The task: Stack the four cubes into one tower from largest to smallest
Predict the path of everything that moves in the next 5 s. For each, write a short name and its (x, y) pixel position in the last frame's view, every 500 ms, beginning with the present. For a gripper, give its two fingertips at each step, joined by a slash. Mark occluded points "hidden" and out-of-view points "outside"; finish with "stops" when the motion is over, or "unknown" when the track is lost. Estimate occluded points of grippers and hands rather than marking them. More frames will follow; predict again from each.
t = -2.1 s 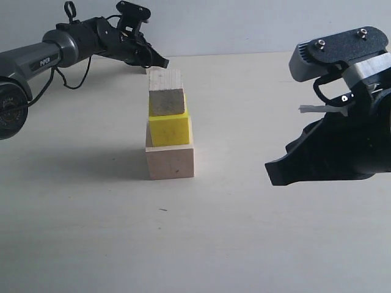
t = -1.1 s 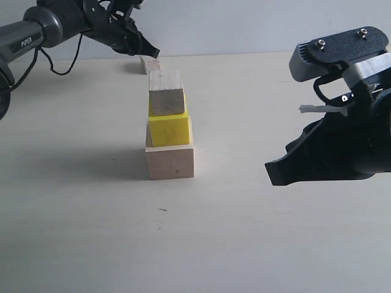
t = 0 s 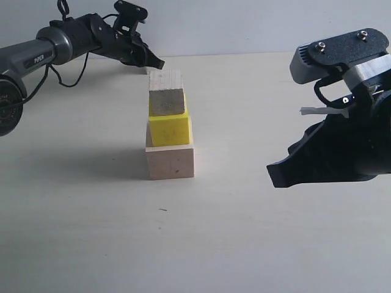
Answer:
small wooden cube: (153, 67) (154, 66) (154, 67) (154, 67) (154, 67) (153, 69) (149, 73) (137, 80) (134, 82) stops
robot's left gripper: (150, 59)/(150, 59) (140, 72)/(141, 72) (136, 50)/(136, 51) (154, 53)/(154, 53) (153, 58)/(154, 58) (154, 61)/(154, 61) (143, 65)/(143, 65) (136, 71)/(136, 71) (124, 76)/(124, 76) (121, 47)/(121, 47) (136, 62)/(136, 62)

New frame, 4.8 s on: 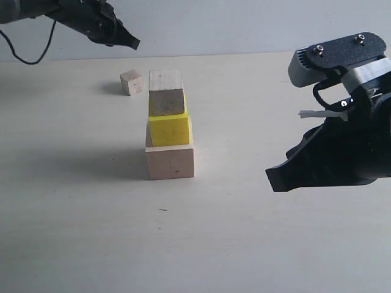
small wooden cube: (132, 82) (131, 83) (129, 86) (114, 95) (104, 106) (94, 117) (81, 134) (71, 147) (65, 155) stops
robot's left gripper: (127, 42)/(128, 42) (149, 65)/(149, 66) (146, 73)/(147, 73) (130, 83)/(130, 83) (119, 93)/(119, 93) (113, 103)/(113, 103) (103, 117)/(103, 117) (84, 135)/(85, 135) (55, 111)/(56, 111) (7, 123)/(58, 141) (32, 130)/(75, 146)
robot's right gripper: (291, 160)/(292, 160) (291, 160)/(291, 160) (291, 160)/(291, 160) (291, 160)/(291, 160) (292, 162)/(293, 162) (290, 167)/(291, 167) (290, 168)/(290, 168) (288, 170)/(288, 170) (292, 175)/(293, 175) stops

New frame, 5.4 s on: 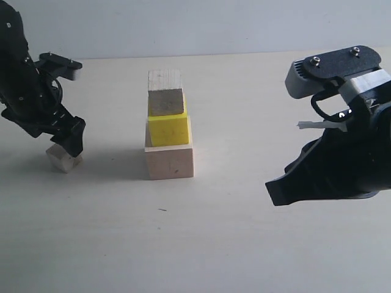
small wooden cube: (65, 155) (64, 155) (64, 156) (64, 156) (63, 158) (60, 146) (66, 77) (84, 23) (106, 21) (129, 36) (152, 52)
robot's left gripper: (42, 134)/(80, 153) (51, 144)/(84, 160) (59, 149)/(90, 162) (61, 147)/(90, 160) (66, 151)/(83, 160) (60, 147)/(77, 156) (66, 58)/(74, 66) (86, 5)/(92, 9) outside/(138, 12) (147, 13)/(151, 26) (170, 35)/(172, 51)

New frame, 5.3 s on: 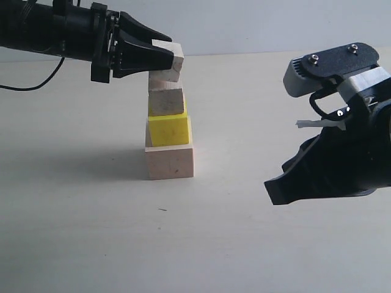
robot's left gripper: (172, 47)/(174, 64) (173, 44)/(175, 61) (173, 43)/(175, 61) (173, 39)/(176, 57) (173, 39)/(176, 57) (173, 43)/(176, 61) (174, 47)/(177, 64) (174, 51)/(176, 68) (174, 50)/(176, 68) (173, 47)/(176, 68) (173, 52)/(175, 73)

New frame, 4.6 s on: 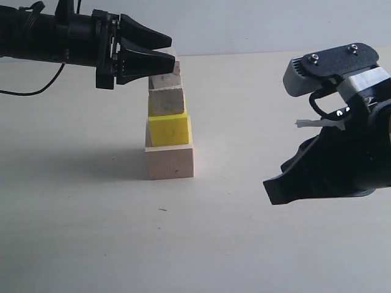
robot's left gripper: (173, 47)/(176, 68) (172, 53)/(175, 75) (172, 56)/(174, 77) (172, 58)/(173, 80) (168, 55)/(171, 79) (166, 53)/(169, 77) (166, 46)/(169, 71) outside/(165, 37) outside outside outside
robot's right gripper: (286, 174)/(286, 173) (286, 174)/(286, 173) (286, 174)/(286, 173) (286, 174)/(286, 173) (286, 174)/(286, 173) (286, 174)/(286, 173) (286, 174)/(286, 174) (286, 174)/(286, 174) (285, 167)/(285, 167) (275, 148)/(275, 148) outside

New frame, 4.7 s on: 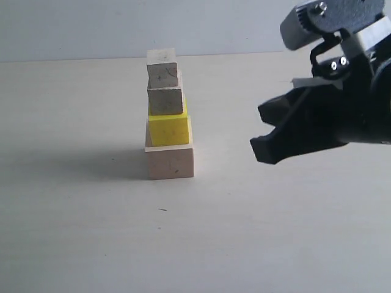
robot's right gripper: (262, 110)/(262, 109) outside stops

